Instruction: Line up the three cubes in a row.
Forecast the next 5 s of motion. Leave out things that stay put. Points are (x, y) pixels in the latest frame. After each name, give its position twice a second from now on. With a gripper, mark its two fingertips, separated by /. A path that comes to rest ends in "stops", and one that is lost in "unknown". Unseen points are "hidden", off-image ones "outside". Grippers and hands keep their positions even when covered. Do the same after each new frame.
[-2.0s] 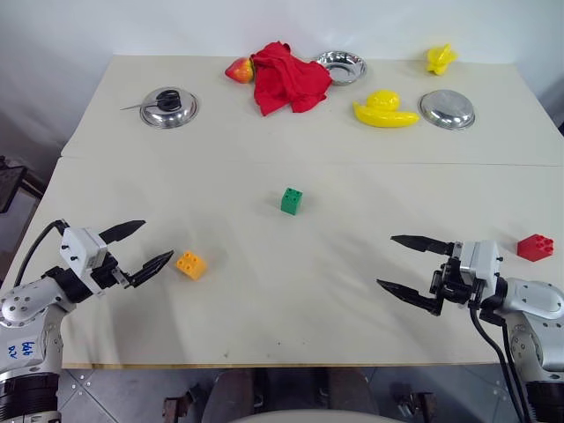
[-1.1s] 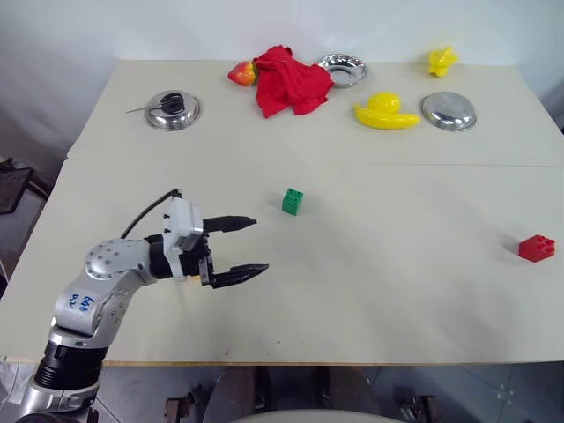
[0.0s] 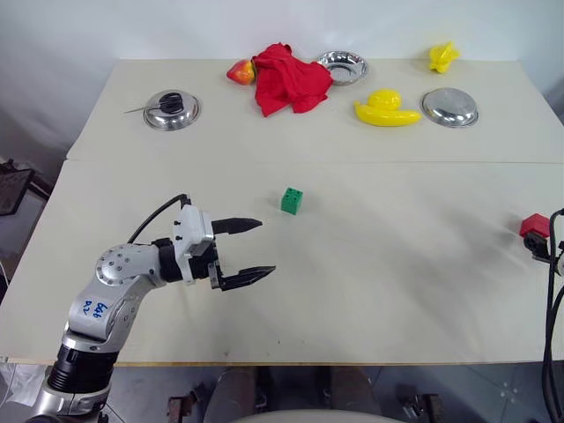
red toy cube: (535, 227) (533, 226) (533, 226) (531, 230) (528, 233) (528, 238) (523, 231) (518, 224) (488, 207) (427, 227) (388, 238)
left gripper: (263, 223)/(276, 267) (254, 228)/(268, 271) (256, 223)/(271, 267) (256, 222)/(271, 266) (256, 222)/(271, 265) (257, 219)/(271, 262) (257, 218)/(271, 261) (257, 218)/(271, 261) (254, 218)/(269, 263) (252, 226)/(264, 272) (229, 229)/(243, 273)
right gripper: (539, 229)/(524, 235) outside (553, 219)/(546, 224) (549, 226)/(542, 230) (545, 233)/(539, 236) (542, 231)/(537, 234) (533, 227)/(523, 231) (525, 223)/(510, 228) (495, 207)/(479, 216) (434, 219)/(426, 237) (400, 221)/(398, 254)

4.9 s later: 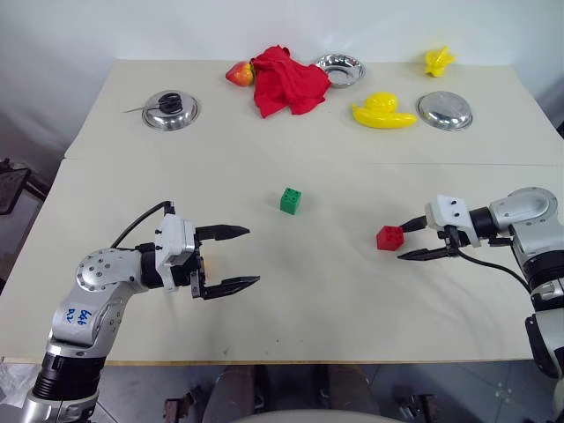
green toy cube: (291, 201) (285, 202) (300, 202) (295, 201) (297, 203) (299, 212) (299, 222) (305, 225) (319, 223) (338, 228) (337, 231)
left gripper: (250, 231)/(261, 278) (144, 219)/(174, 254) (148, 211)/(173, 241) (249, 187)/(260, 221) (298, 186)/(302, 216) (305, 200)/(305, 222) (308, 210)/(302, 237) (310, 212)/(302, 244) (323, 210)/(319, 236) (341, 216)/(340, 238) (337, 222)/(338, 251)
right gripper: (398, 227)/(397, 257) (408, 194)/(405, 240) (414, 208)/(401, 253) (449, 228)/(428, 271) (462, 243)/(437, 283) (463, 247)/(436, 286) (462, 245)/(435, 285) (462, 247)/(436, 287) (464, 250)/(438, 290) (474, 260)/(447, 297) (477, 260)/(449, 298)

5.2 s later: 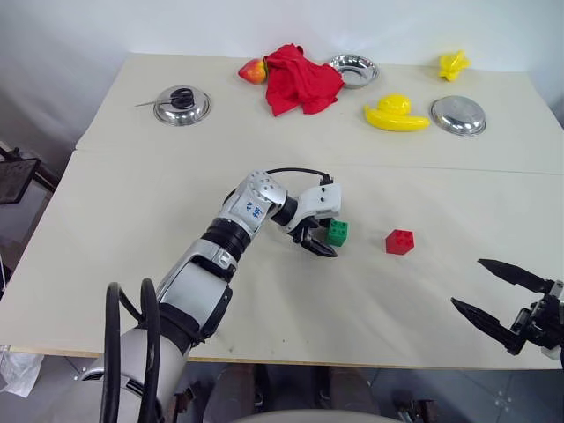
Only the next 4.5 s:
orange toy cube: hidden (193, 263) (195, 262) (196, 261) (194, 262) (235, 234) (289, 224) (280, 224) (268, 225) (267, 226)
left gripper: (336, 224)/(337, 256) (289, 172)/(285, 215) (143, 222)/(159, 256) (153, 256)/(182, 284) (185, 256)/(208, 270) (228, 228)/(239, 245) (284, 216)/(288, 234) (276, 215)/(280, 233) (263, 217)/(266, 242) (209, 240)/(213, 270)
right gripper: (478, 260)/(450, 299) (442, 232)/(420, 274) (384, 239)/(375, 292) (389, 249)/(385, 298) (401, 264)/(397, 311) (430, 265)/(416, 308) (446, 258)/(421, 297) (445, 256)/(420, 295) (442, 250)/(417, 290) (463, 256)/(442, 297)

